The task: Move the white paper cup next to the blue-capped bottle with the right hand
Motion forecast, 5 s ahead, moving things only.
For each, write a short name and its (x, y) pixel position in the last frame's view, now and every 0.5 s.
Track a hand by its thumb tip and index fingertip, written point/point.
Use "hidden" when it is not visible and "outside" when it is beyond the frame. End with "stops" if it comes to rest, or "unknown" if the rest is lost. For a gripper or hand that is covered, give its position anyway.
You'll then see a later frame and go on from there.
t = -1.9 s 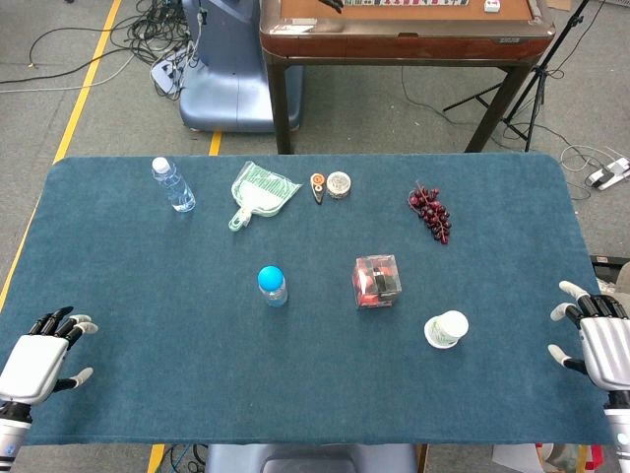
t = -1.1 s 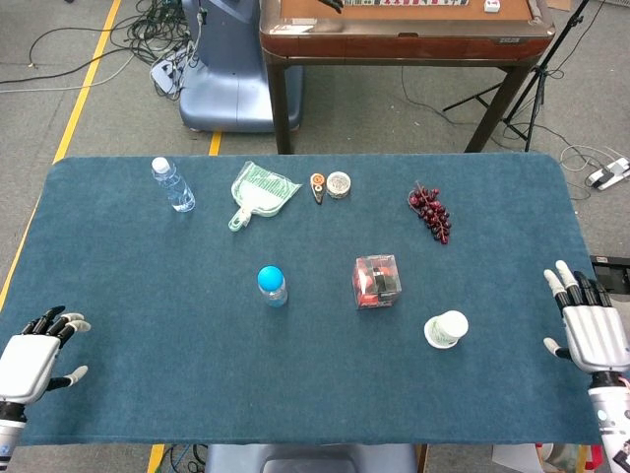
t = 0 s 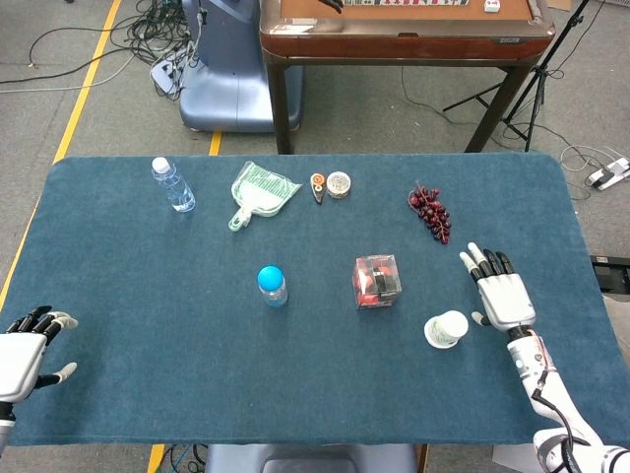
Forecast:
white paper cup: (446, 329) (445, 329) (430, 332) (422, 334) (423, 333) (419, 334) (411, 337) (398, 339) (383, 343) (367, 348) (351, 355)
right robot hand: (474, 314)/(462, 254) (463, 323)/(447, 263) (447, 323)/(429, 265) (438, 322)/(425, 282) (441, 322)/(440, 311) (438, 326)/(442, 318) (431, 329)/(435, 322) (416, 330)/(420, 325) (401, 332)/(406, 328) (382, 333)/(387, 329) (363, 337)/(369, 332)

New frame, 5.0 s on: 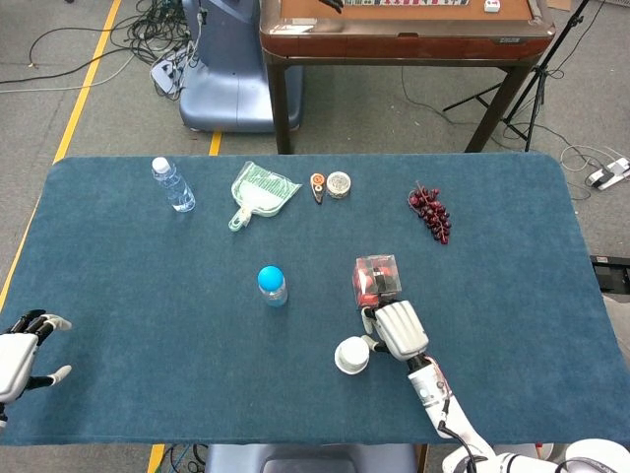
white paper cup: (351, 355) (348, 359) (348, 359) (348, 359) (348, 359) (347, 358) (344, 354) (339, 344) (334, 336) (328, 327) (324, 321)
right robot hand: (363, 337)/(369, 332) (361, 343)/(365, 334) (377, 353)/(371, 333) (384, 367)/(362, 326) (366, 375)/(334, 330) (355, 377)/(319, 329) (353, 368)/(320, 319) (349, 358)/(318, 308) (344, 349)/(313, 299) (339, 340)/(309, 290) (335, 333)/(307, 282)

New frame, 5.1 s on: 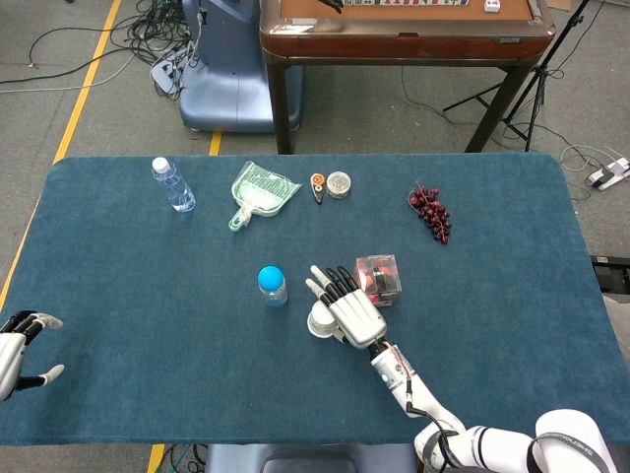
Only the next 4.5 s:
white paper cup: (323, 319) (322, 318) (322, 318) (321, 313) (322, 305) (323, 296) stops
right robot hand: (335, 332)/(307, 281) (328, 334)/(300, 283) (323, 336)/(293, 286) (322, 329)/(294, 278) (322, 321)/(297, 269) (324, 314)/(302, 260) (330, 315)/(304, 261) (396, 317)/(367, 257) (489, 345)/(477, 274) (526, 364)/(526, 290)

